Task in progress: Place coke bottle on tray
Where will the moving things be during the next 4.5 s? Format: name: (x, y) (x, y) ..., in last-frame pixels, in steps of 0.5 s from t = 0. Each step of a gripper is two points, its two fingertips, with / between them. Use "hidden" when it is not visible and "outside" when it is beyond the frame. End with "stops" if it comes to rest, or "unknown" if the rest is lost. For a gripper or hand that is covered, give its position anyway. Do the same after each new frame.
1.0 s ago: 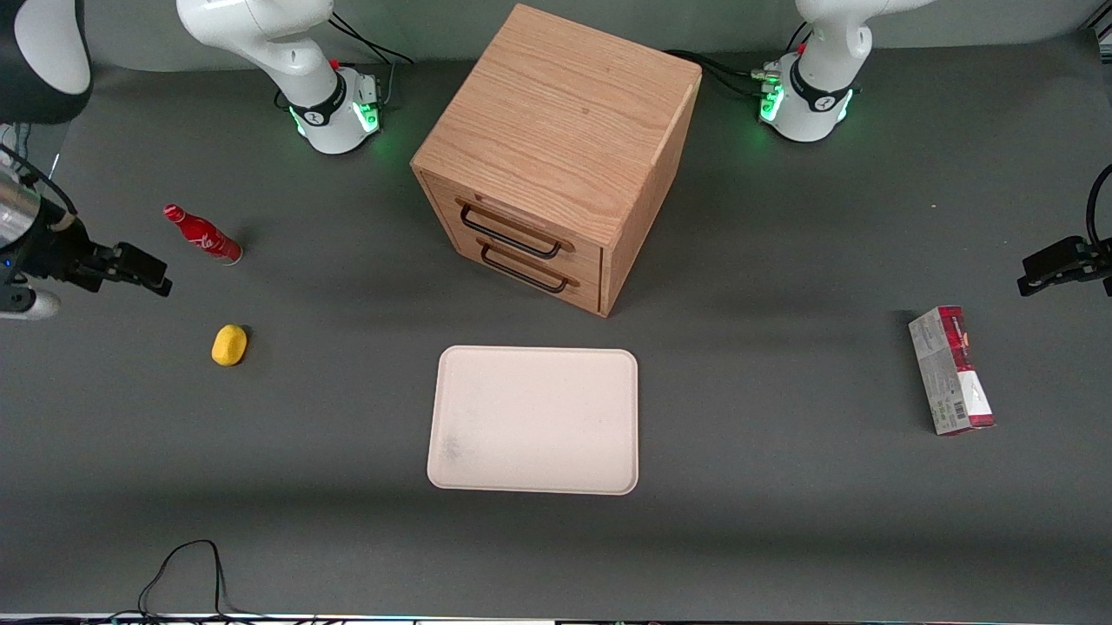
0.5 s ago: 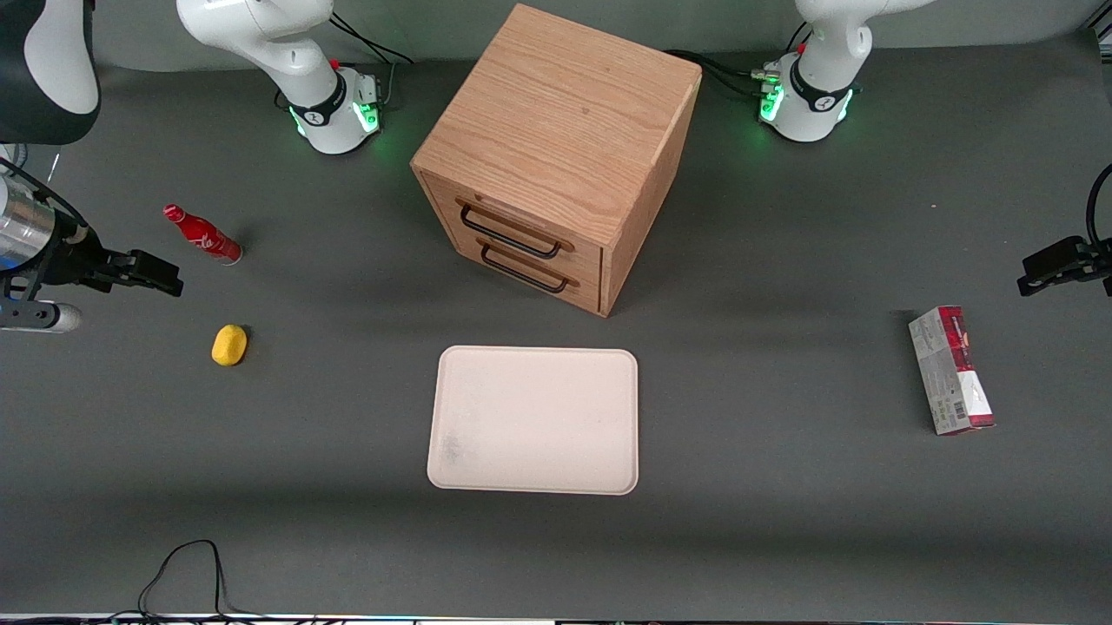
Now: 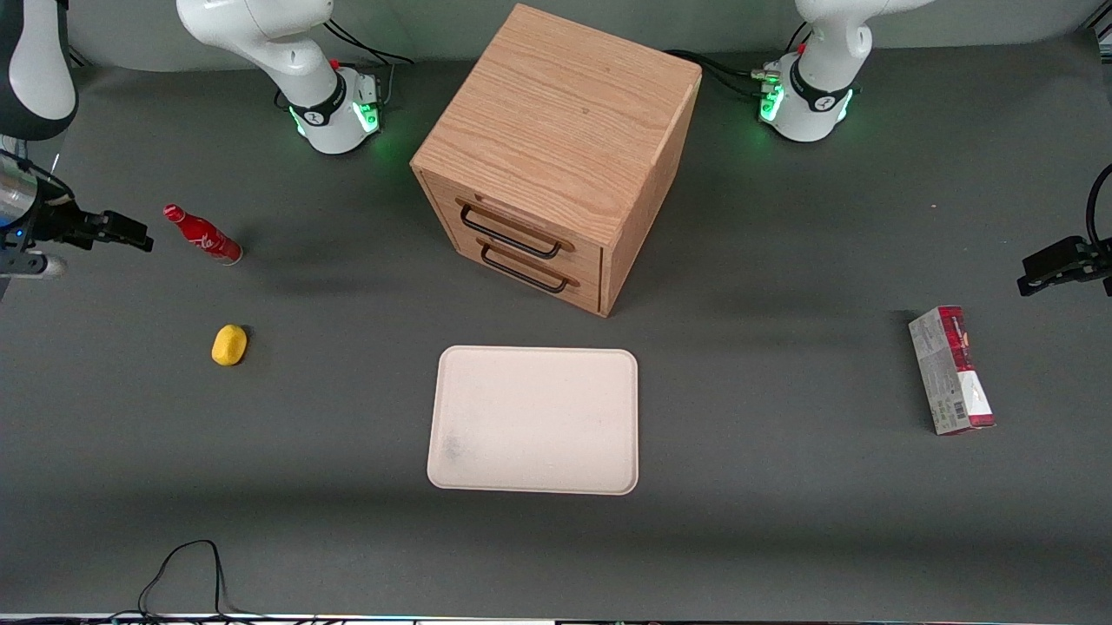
red coke bottle: (205, 236) (205, 236) (205, 236) (208, 236) (201, 240) (213, 275) (254, 338) (363, 393) (432, 431) (448, 454)
gripper: (94, 244)/(149, 246) (148, 222)/(191, 221) (164, 221)/(202, 220) (180, 223)/(195, 222) (176, 223)/(192, 222) (141, 236)/(160, 234) (202, 320)/(224, 315) (344, 391)/(364, 384) (420, 423)/(438, 416) (427, 446)/(456, 437)

